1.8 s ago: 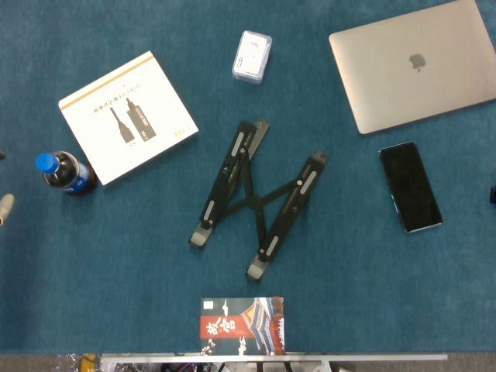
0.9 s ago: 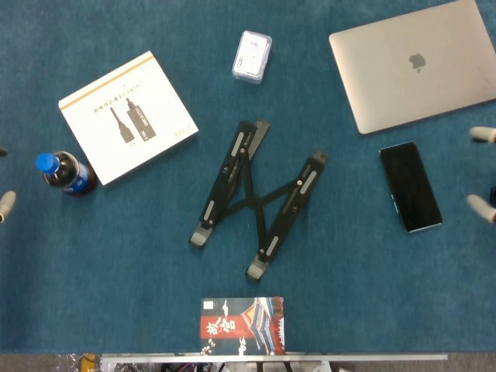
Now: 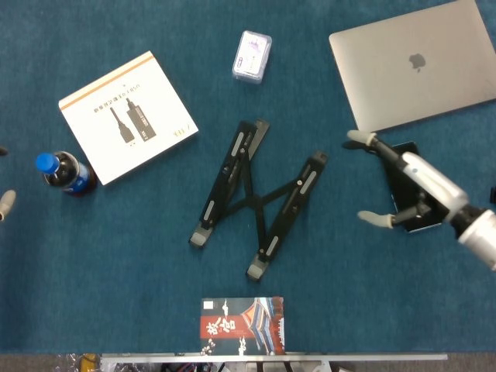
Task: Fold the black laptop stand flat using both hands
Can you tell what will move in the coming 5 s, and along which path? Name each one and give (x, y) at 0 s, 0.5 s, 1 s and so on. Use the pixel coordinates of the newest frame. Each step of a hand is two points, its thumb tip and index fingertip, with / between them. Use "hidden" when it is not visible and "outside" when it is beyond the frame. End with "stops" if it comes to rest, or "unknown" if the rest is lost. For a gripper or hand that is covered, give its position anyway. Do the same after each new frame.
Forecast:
black folding laptop stand: (257, 199) (253, 201) (247, 206) (242, 211) (239, 214) (239, 215) (239, 215) (236, 217) (231, 217) stops
left robot hand: (12, 192)/(7, 153) (10, 192)/(3, 154) (10, 195)/(4, 157) (11, 198)/(5, 160) (9, 201)/(2, 163) (6, 203)/(0, 165) (6, 204)/(0, 165) (4, 205)/(0, 165) (9, 204)/(2, 165) (12, 205)/(6, 166) (16, 206)/(11, 167)
right robot hand: (360, 215)/(348, 134) (315, 218)/(300, 140) (288, 235)/(267, 155) (270, 267)/(238, 185) (254, 305)/(211, 225) (249, 314)/(207, 238) (247, 308)/(209, 233) (244, 319)/(208, 245) (253, 317)/(217, 243) (258, 321)/(224, 248) (262, 320)/(230, 248)

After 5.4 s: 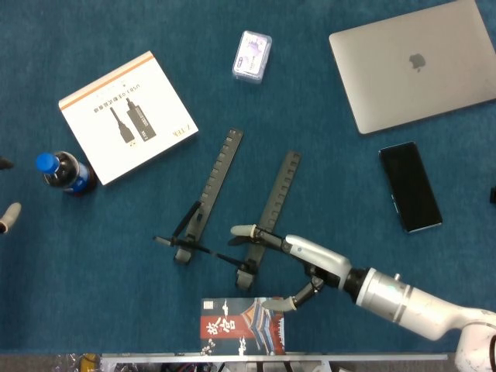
left robot hand: (19, 205)/(13, 165) (47, 196)/(44, 157) (18, 160)/(67, 162) (55, 171)/(117, 199) (106, 175)/(162, 210) (149, 179)/(196, 220) (164, 187)/(206, 229) (165, 188)/(206, 230) (161, 187)/(202, 228) (155, 185)/(195, 224) (149, 178)/(188, 208)
right robot hand: (263, 305)/(232, 230) (285, 302)/(252, 225) (300, 296)/(268, 215) (305, 306)/(271, 225) (309, 307)/(274, 228) (315, 303)/(281, 224) (319, 298)/(287, 220) (321, 299)/(289, 220) (323, 300)/(291, 221) (325, 306)/(290, 227) (324, 322)/(282, 243)

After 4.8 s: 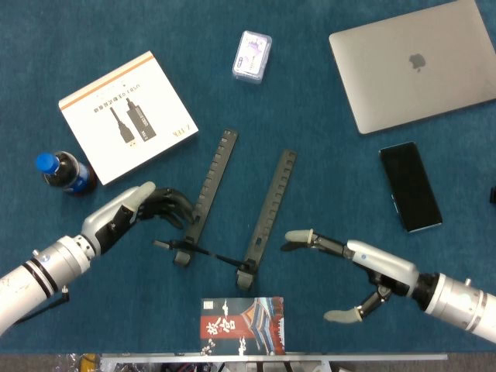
black folding laptop stand: (229, 218) (229, 218) (229, 218) (229, 218) (230, 216) (233, 210) (235, 208) stops
left robot hand: (153, 184)/(193, 222) (144, 170)/(180, 188) (139, 176)/(160, 166) (133, 178)/(148, 160) (127, 180)/(142, 160) (126, 186)/(139, 166) (146, 204)/(147, 183) (157, 223)/(162, 194) (169, 225)/(196, 175) (187, 221)/(229, 170) (186, 209)/(233, 166)
right robot hand: (325, 316)/(286, 236) (323, 332)/(277, 254) (326, 352)/(270, 285) (315, 363)/(256, 307) (281, 350)/(226, 293) (281, 313)/(237, 252) (304, 292)/(262, 231) (321, 270)/(283, 208) (332, 263)/(291, 192) (335, 257)/(288, 191) (328, 258)/(275, 207)

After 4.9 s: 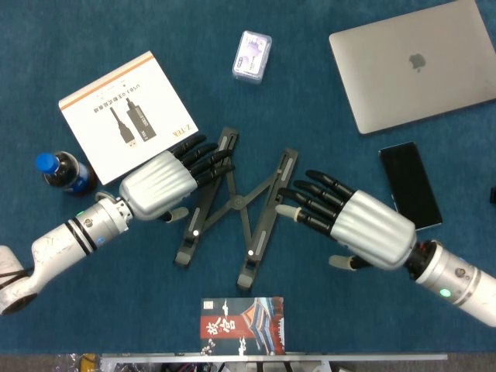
black folding laptop stand: (236, 207) (236, 207) (236, 207) (243, 209) (257, 211) (263, 212) (263, 212) (263, 212) (262, 212) (260, 212) (256, 213)
left robot hand: (187, 211)/(234, 167) (181, 204)/(229, 162) (184, 210)/(230, 167) (194, 217)/(239, 174) (211, 224)/(256, 181) (215, 222)/(259, 179) (215, 221)/(259, 176) (217, 221)/(260, 175) (219, 224)/(261, 176) (219, 225)/(258, 178) (222, 227)/(257, 181)
right robot hand: (330, 260)/(277, 208) (321, 250)/(268, 202) (319, 251)/(268, 200) (321, 251)/(273, 197) (331, 245)/(283, 190) (334, 235)/(282, 187) (321, 233)/(265, 197) (313, 231)/(257, 202) (306, 228)/(250, 199) (300, 225)/(243, 192) (291, 223)/(234, 190)

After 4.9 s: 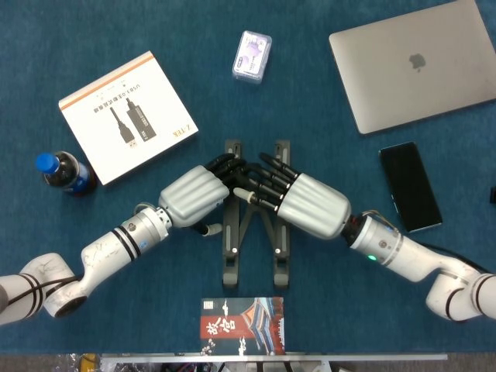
left robot hand: (222, 227)/(257, 181) (223, 229)/(257, 182) (216, 219)/(252, 171) (197, 197)/(233, 144) (175, 176)/(206, 116) (163, 165)/(189, 102) (159, 162)/(182, 97) (159, 162)/(181, 97) (159, 162)/(181, 97) (164, 164)/(186, 98) (167, 164)/(189, 98)
right robot hand: (292, 223)/(235, 191) (285, 222)/(231, 188) (284, 226)/(230, 191) (299, 237)/(237, 201) (301, 236)/(230, 205) (291, 230)/(217, 210) (285, 231)/(211, 216) (284, 232)/(212, 218) (282, 234)/(208, 218) (281, 234)/(207, 215) (275, 231)/(202, 209)

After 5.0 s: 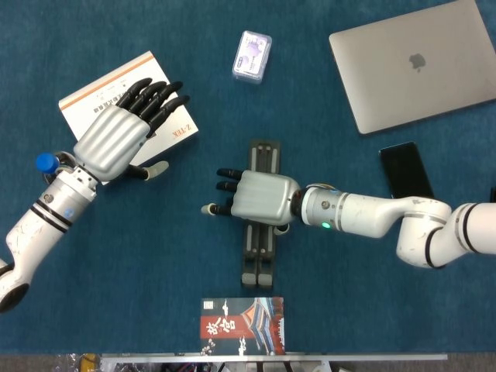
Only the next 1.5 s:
left robot hand: (167, 164)/(189, 98) (157, 155)/(177, 88) (109, 148)/(119, 77) (81, 170)/(81, 96)
right robot hand: (275, 231)/(202, 209) (277, 210)/(208, 175) (371, 153)/(332, 82) (482, 163)/(491, 78)

